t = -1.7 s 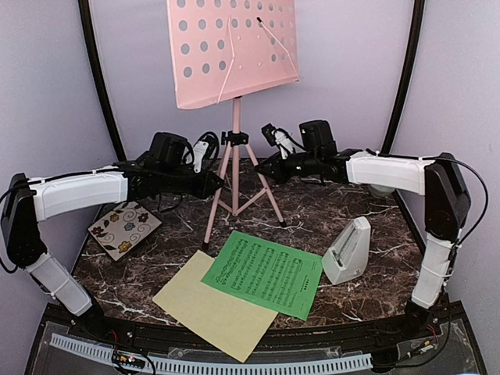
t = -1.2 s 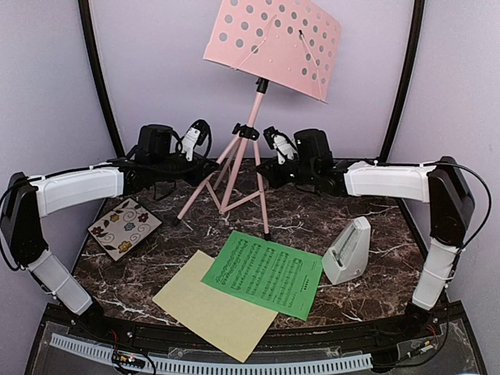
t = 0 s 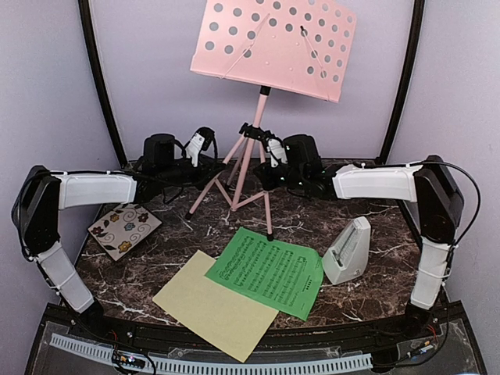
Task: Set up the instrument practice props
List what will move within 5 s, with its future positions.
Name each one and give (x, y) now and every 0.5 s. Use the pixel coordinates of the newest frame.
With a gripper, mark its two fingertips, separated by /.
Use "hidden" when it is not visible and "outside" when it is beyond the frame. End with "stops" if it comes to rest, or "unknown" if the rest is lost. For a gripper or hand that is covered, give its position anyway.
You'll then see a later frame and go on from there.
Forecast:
pink music stand: (270, 117) (256, 117) (242, 116) (240, 116) stops
robot's left gripper: (219, 166)/(222, 168) (217, 171)/(219, 173) (197, 198)/(198, 198) (199, 187)/(209, 195) (214, 196)/(223, 205) (220, 195)/(227, 203) (224, 201)/(226, 204) (216, 208)/(218, 210) (214, 209)/(216, 212) (207, 203)/(214, 210) (200, 206)/(214, 217)
robot's right gripper: (255, 171)/(258, 170) (255, 174)/(258, 173) (260, 173)/(263, 171) (260, 175)/(263, 173) (259, 182)/(274, 171) (268, 210)/(280, 202) (272, 210)/(275, 207) (280, 215)/(283, 212) (280, 218)/(283, 216) (275, 215)/(284, 208) (277, 202)/(292, 193)

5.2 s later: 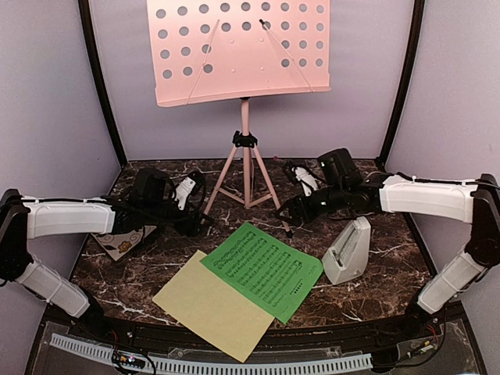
green sheet music: (262, 271) (262, 271) (262, 271) (259, 275) (259, 277) (259, 277) (250, 279) (256, 290) stops
yellow paper sheet: (218, 305) (218, 305) (218, 305) (218, 305) (218, 305) (218, 305) (219, 308) (229, 322) stops
robot's left gripper: (199, 211)/(213, 222) (197, 219)/(211, 230) (206, 232)/(217, 242) (205, 236)/(217, 243) (217, 234)/(230, 242) (234, 236)/(247, 245) (210, 257)/(221, 267) (210, 270)/(220, 279) (223, 252)/(235, 261) (220, 256)/(231, 265) (210, 253)/(223, 260)
robot's right gripper: (275, 215)/(290, 206) (256, 257)/(268, 247) (248, 263)/(260, 254) (234, 277)/(241, 265) (259, 266)/(265, 259) (287, 282)/(289, 281) (280, 272)/(282, 271) (262, 247)/(266, 245) (292, 289)/(295, 287) (272, 264)/(275, 262) (269, 244)/(275, 240)

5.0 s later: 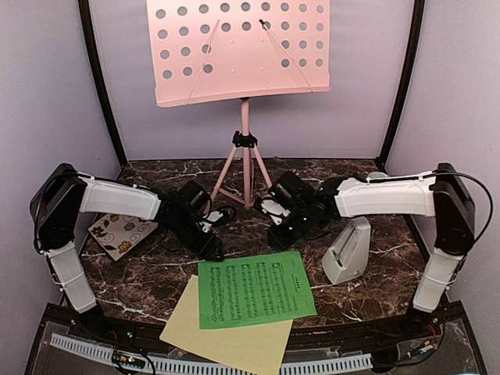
green sheet music: (255, 290) (255, 290) (252, 288) (244, 282) (235, 277) (234, 280) (234, 280) (224, 250) (209, 232) (214, 186) (228, 145)
robot's left gripper: (210, 252)/(223, 259) (214, 246)/(228, 253) (215, 246)/(229, 253) (205, 249)/(218, 253) (198, 248)/(209, 249) (217, 252)/(228, 252) (226, 249)/(229, 249) (221, 221)/(221, 221) (206, 203)/(206, 203) (198, 173)/(198, 173) (197, 123)/(197, 123)
robot's right gripper: (270, 244)/(276, 240) (296, 285)/(301, 281) (300, 301)/(303, 298) (292, 281)/(295, 278) (288, 269)/(291, 266) (274, 261)/(277, 258) (270, 258)/(273, 255) (259, 234)/(275, 221) (264, 220)/(285, 205) (285, 208)/(304, 197) (266, 169)/(281, 162)

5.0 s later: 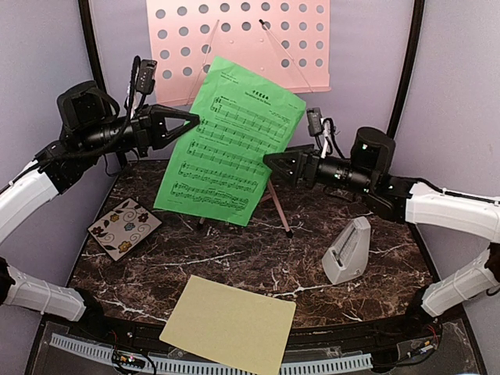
green sheet music: (230, 141) (237, 127) (273, 71) (277, 50) (276, 34) (273, 31) (270, 31) (272, 31) (279, 29) (276, 28) (259, 33)
robot's left gripper: (197, 119)/(197, 119) (192, 101)/(194, 102) (170, 71)/(181, 72) (177, 48)/(193, 51) (193, 42)/(210, 44) (202, 42)/(213, 43) (212, 46)/(219, 47) (215, 45)/(215, 45) (215, 44)/(216, 44) (217, 44)/(217, 44) (221, 45)/(221, 45)
robot's right gripper: (265, 159)/(278, 154) (268, 102)/(268, 102) (300, 38)/(300, 38) (298, 16)/(298, 16) (309, 1)/(309, 1) (300, 0)/(300, 0) outside (297, 1)/(297, 1) outside outside outside

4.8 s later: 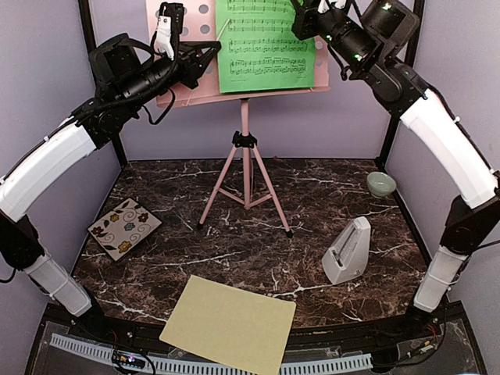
green sheet music: (265, 30) (250, 35) (239, 23) (221, 28) (209, 36) (210, 37) (213, 38) (216, 38) (227, 37) (215, 38) (215, 38)
robot's right gripper: outside outside outside outside outside outside (230, 6)/(230, 6) (233, 7)/(233, 7) (251, 5)/(251, 5) outside (238, 10)/(252, 12)

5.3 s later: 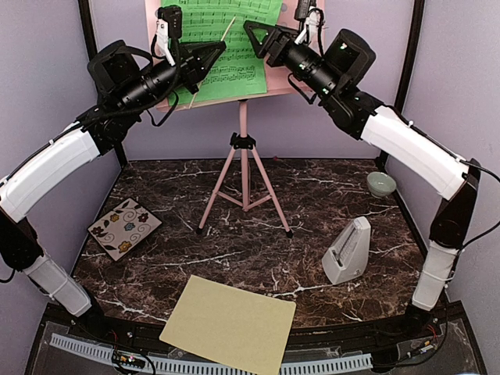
green sheet music: (216, 38) (209, 39) (204, 40) (203, 40) stops
robot's left gripper: (224, 45)/(225, 45) (224, 44)/(225, 45) (224, 44)/(225, 45) (224, 44)/(225, 45) (224, 44)/(224, 45) (219, 41)/(228, 46) (207, 38)/(227, 51) (189, 35)/(212, 49) (177, 83)/(200, 106) (171, 165)/(193, 184) (179, 204)/(203, 211)
robot's right gripper: (246, 24)/(262, 26) (249, 33)/(254, 33) (251, 26)/(251, 26) (250, 29)/(250, 30) (247, 31)/(247, 31) (245, 28)/(245, 28) (245, 27)/(245, 27) (243, 27)/(248, 27) (241, 25)/(261, 25) (261, 24)/(284, 24) (284, 82)/(303, 79)

